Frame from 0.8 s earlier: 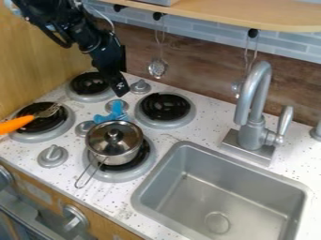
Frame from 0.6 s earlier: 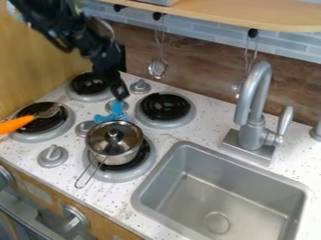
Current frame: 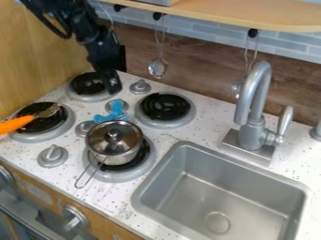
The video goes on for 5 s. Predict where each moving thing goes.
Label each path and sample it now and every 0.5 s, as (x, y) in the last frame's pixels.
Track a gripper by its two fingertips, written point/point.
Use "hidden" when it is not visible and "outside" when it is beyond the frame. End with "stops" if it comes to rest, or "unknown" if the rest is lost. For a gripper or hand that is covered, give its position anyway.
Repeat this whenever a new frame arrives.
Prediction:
orange-handled fork: (24, 120) (24, 120) (24, 120) (24, 120) (24, 120) (24, 121) (24, 123) (23, 125) (24, 124) (26, 107) (56, 102)
black robot gripper: (116, 93)/(107, 81) (98, 93)/(93, 80) (72, 100)/(69, 88) (47, 108)/(45, 95) (25, 118)/(23, 105) (14, 127)/(12, 116) (16, 132)/(13, 122) (18, 135)/(14, 126) (21, 134)/(16, 125) (27, 118)/(22, 108) (57, 112)/(52, 102)

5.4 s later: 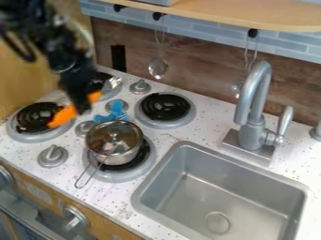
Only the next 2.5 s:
orange-handled fork: (84, 102) (133, 87) (169, 94) (181, 109) (188, 122) (191, 130)
black robot gripper: (86, 112)/(81, 102) (130, 100)/(127, 89) (166, 108)/(164, 96) (178, 122)/(176, 110) (186, 134)/(184, 122) (191, 139)/(189, 128)

